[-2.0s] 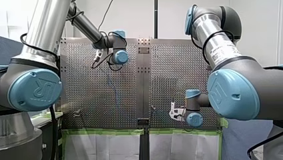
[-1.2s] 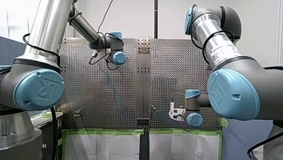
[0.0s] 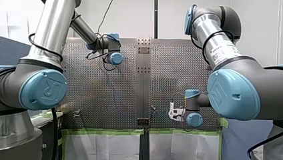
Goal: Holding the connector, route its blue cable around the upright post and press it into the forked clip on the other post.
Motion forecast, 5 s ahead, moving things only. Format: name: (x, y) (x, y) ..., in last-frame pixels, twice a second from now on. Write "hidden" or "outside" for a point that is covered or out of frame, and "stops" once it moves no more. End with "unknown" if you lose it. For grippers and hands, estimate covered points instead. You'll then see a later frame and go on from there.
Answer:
robot's left gripper: (106, 58) (103, 61) (104, 64) (106, 75) (106, 78) (107, 85) (109, 90) (111, 90) (110, 95) (111, 104) (113, 114)

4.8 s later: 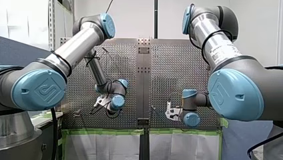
robot's left gripper: (112, 111) (116, 114) (119, 113) (119, 113) (121, 115) (121, 118) (127, 124) (133, 122) (136, 122) (138, 121) (136, 119)
robot's right gripper: (179, 110) (178, 110) (177, 110) (177, 110) (177, 110) (177, 110) (178, 110) (179, 111) (176, 110) (174, 110) (172, 115)

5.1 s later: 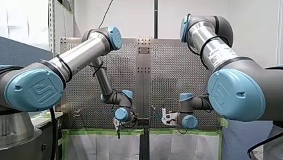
robot's right gripper: (172, 115) (169, 117) (167, 117) (165, 117) (166, 117) (165, 117) (165, 117) (165, 117) (166, 117) (167, 117) (170, 116)

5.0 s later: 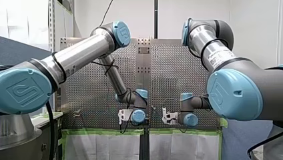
robot's right gripper: (170, 116) (173, 115) (175, 114) (176, 114) (177, 116) (179, 114) (181, 112) (180, 111) (180, 110) (181, 110) (182, 110)

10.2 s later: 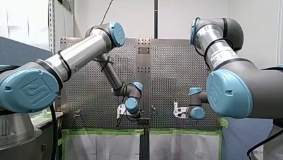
robot's left gripper: (137, 115) (135, 109) (133, 106) (132, 110) (135, 112) (137, 112) (138, 114) (140, 112) (142, 115) (146, 113) (146, 115)
robot's right gripper: (185, 111) (185, 116) (181, 116) (179, 110) (174, 111) (173, 110) stops

